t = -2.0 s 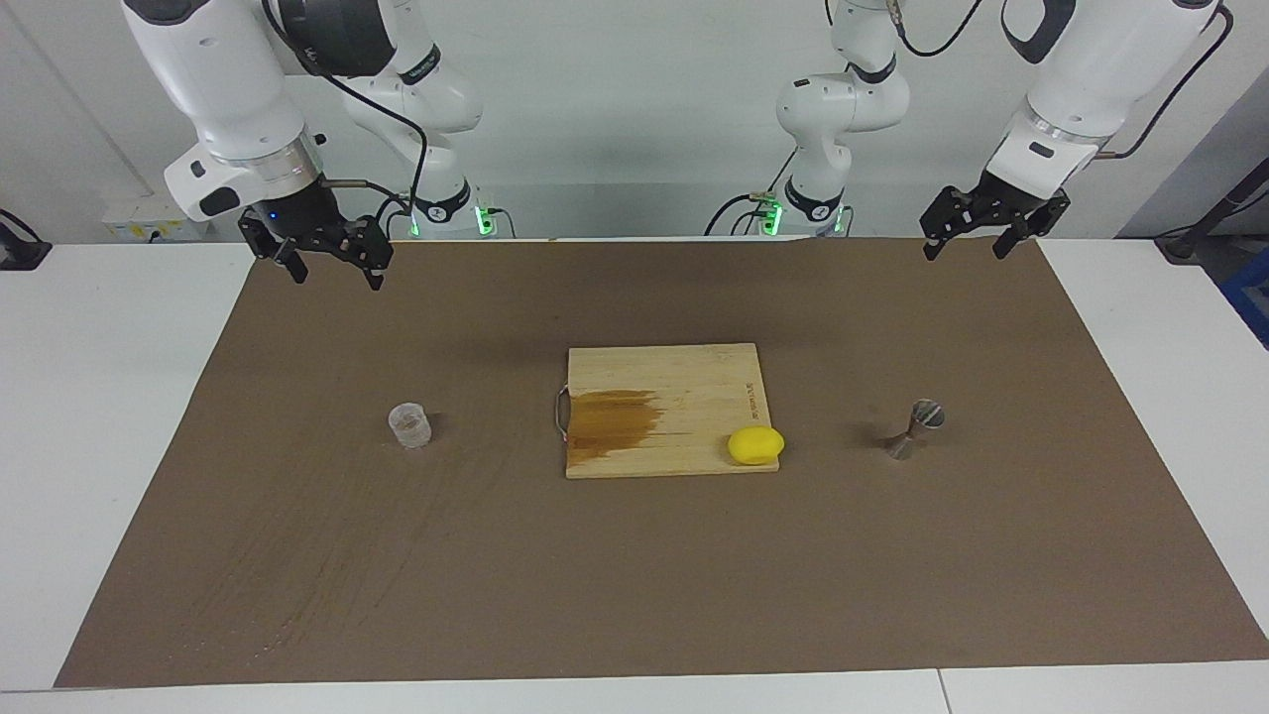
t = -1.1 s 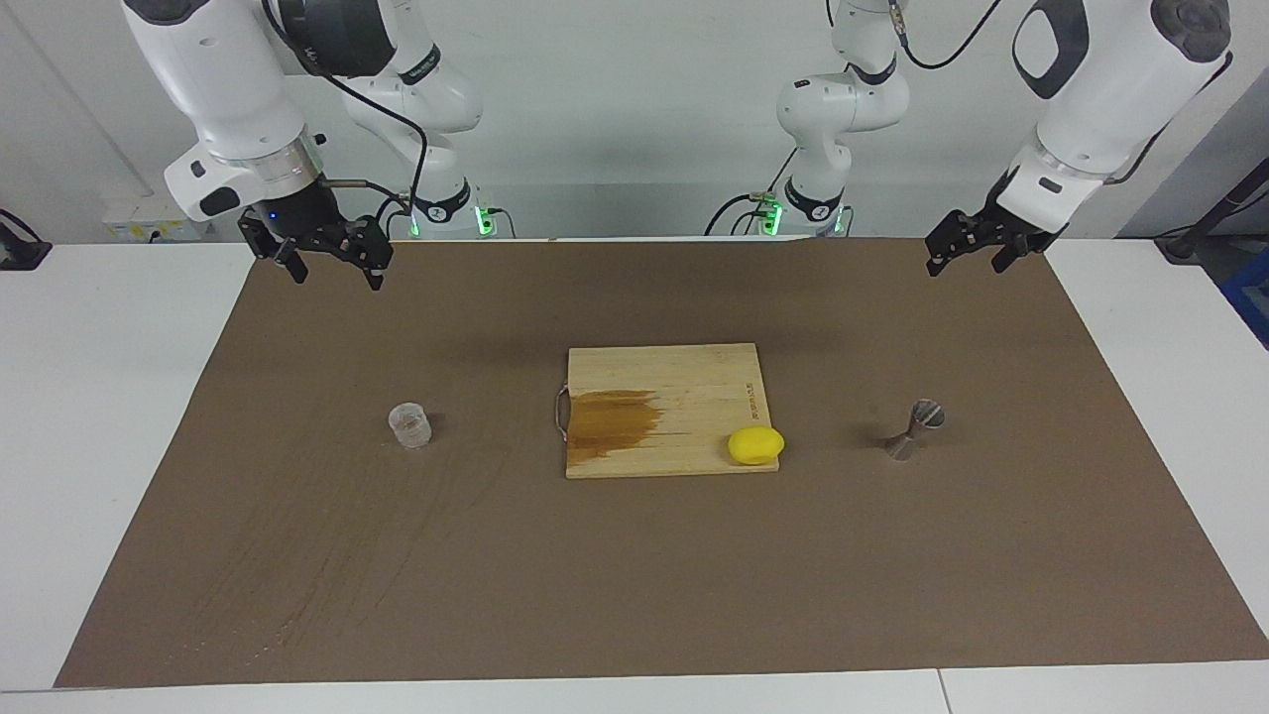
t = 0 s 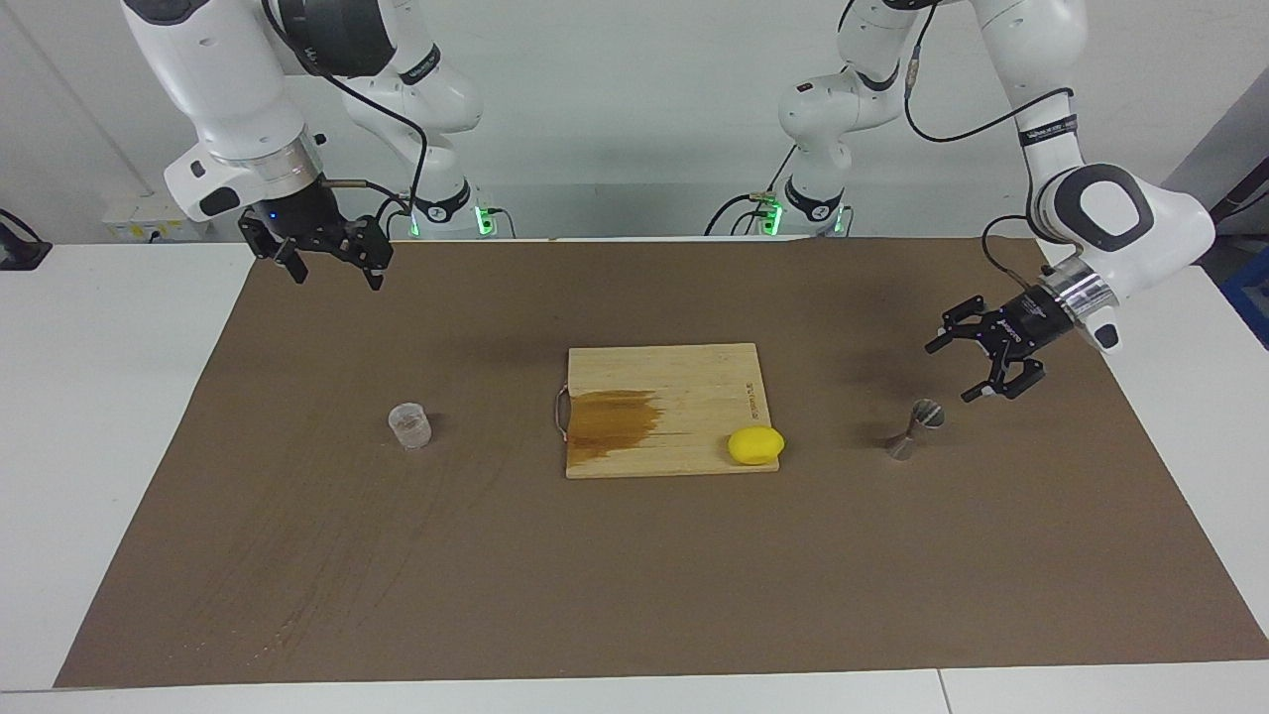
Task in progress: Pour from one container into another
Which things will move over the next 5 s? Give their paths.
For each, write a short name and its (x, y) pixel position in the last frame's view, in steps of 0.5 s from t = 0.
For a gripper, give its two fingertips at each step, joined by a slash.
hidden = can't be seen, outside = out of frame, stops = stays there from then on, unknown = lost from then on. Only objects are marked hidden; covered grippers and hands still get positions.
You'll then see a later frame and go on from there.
metal jigger: (916, 428) (916, 428) (916, 428) (916, 428) (908, 429) (871, 430) (817, 430) (710, 417) (622, 391) stops
robot's left gripper: (967, 399)/(931, 354) (977, 431)/(930, 388) (960, 434)/(915, 392) (945, 435)/(913, 406) (942, 437)/(912, 411) (930, 436)/(905, 413) (848, 440)/(825, 412) (706, 426)/(685, 398) (612, 390)/(596, 365) (616, 398)/(601, 374) (653, 407)/(620, 362)

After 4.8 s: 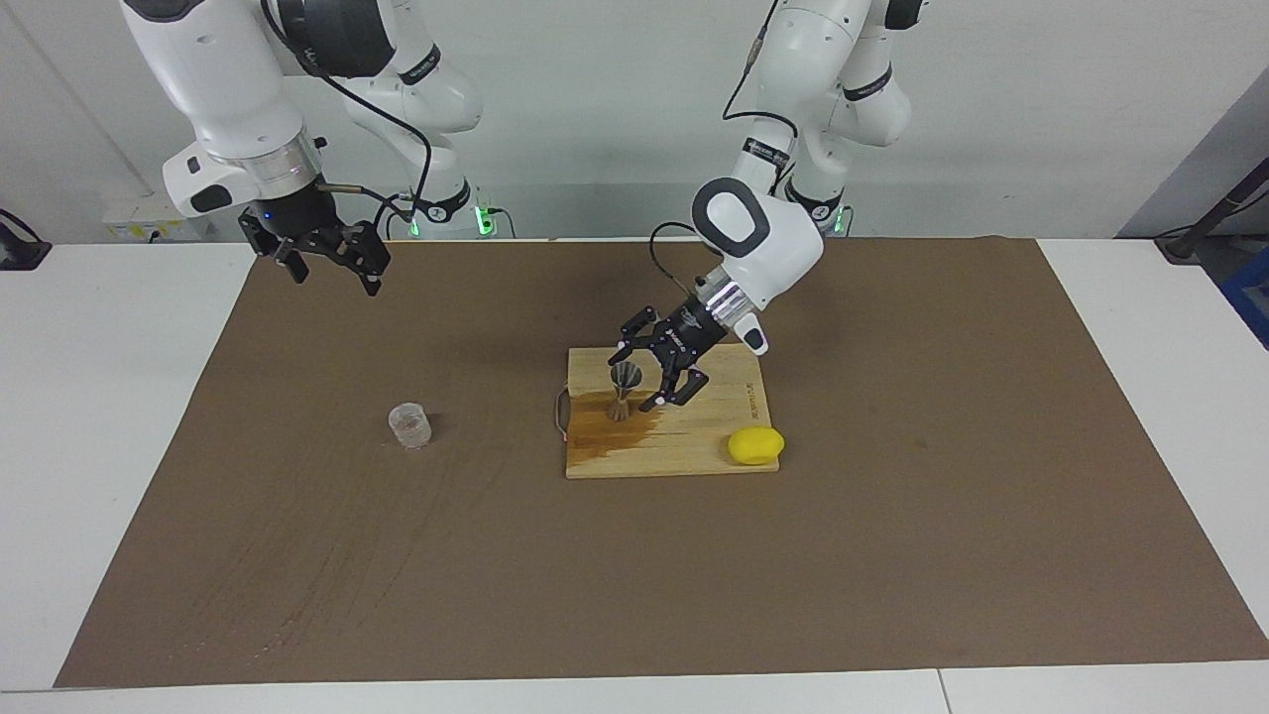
small clear cup: (408, 424) (408, 424) (408, 424) (408, 424) (408, 424) (408, 424) (408, 424) (435, 423) (474, 420) (547, 405) (586, 389)
robot's left gripper: (640, 410)/(612, 369) (701, 384)/(661, 340) (821, 383)/(776, 349) (954, 388)/(916, 362) (964, 367)/(982, 341) (943, 317)/(1001, 311) (937, 278)/(999, 278) (936, 276)/(999, 276) (941, 257)/(1004, 255) (942, 251)/(1005, 250) (953, 251)/(1016, 248)
robot's right gripper: (305, 277)/(373, 289) (321, 301)/(359, 337) (336, 345)/(346, 394) (366, 386)/(362, 436) (379, 411)/(373, 460) (406, 409)/(400, 456) (417, 411)/(411, 452) (420, 418)/(416, 444) (488, 414)/(483, 441) (554, 403)/(551, 430) (585, 391)/(584, 417)

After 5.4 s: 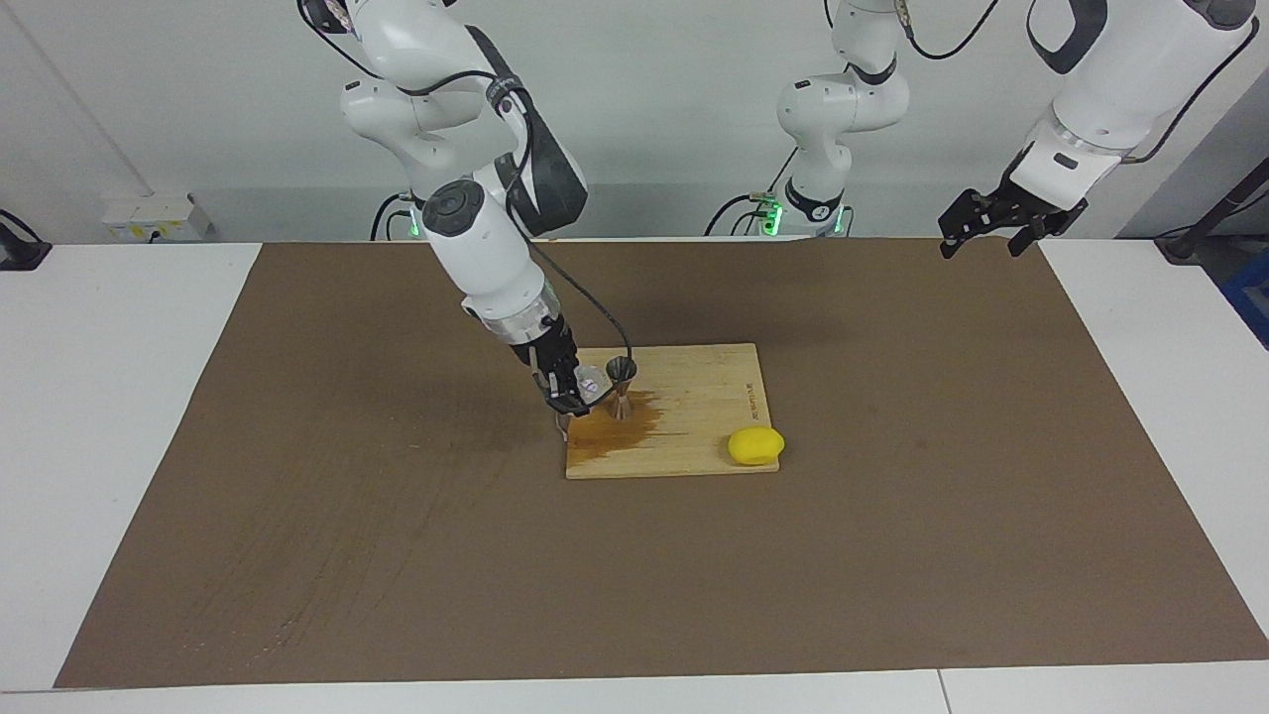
small clear cup: (589, 383) (593, 375) (593, 366) (593, 359) (593, 359) (590, 357) (569, 365) (504, 392) (449, 412) stops
robot's right gripper: (581, 386)/(583, 411) (589, 374)/(595, 397) (586, 362)/(596, 384) (585, 354)/(596, 375) (589, 352)/(598, 374) (588, 353)/(593, 377) (576, 361)/(574, 388) (514, 389)/(511, 417) (456, 406)/(452, 433) stops

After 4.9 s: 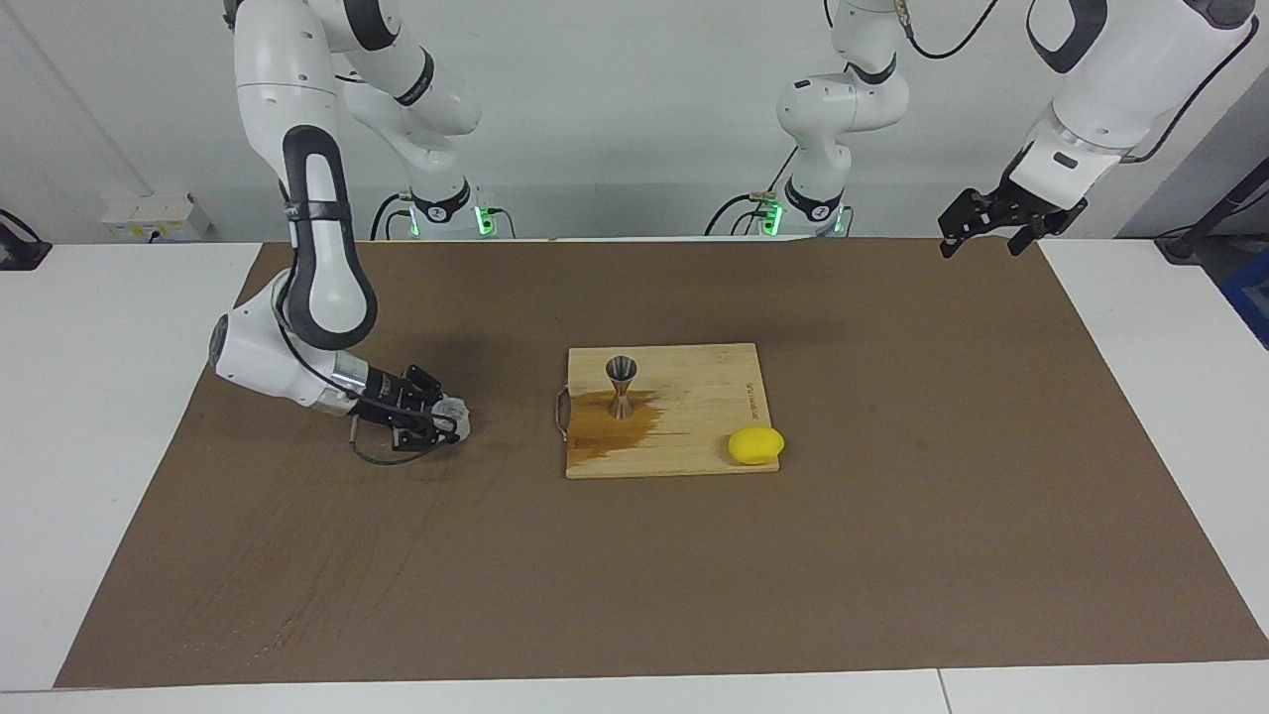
robot's right gripper: (459, 412)/(457, 439) (441, 401)/(437, 448) (393, 392)/(397, 435) (379, 369)/(406, 400) (421, 364)/(475, 374) (353, 345)/(423, 348) (312, 297)/(388, 302) (294, 281)/(370, 287) (291, 272)/(366, 278) (297, 257)/(367, 263) (300, 264)/(369, 270)

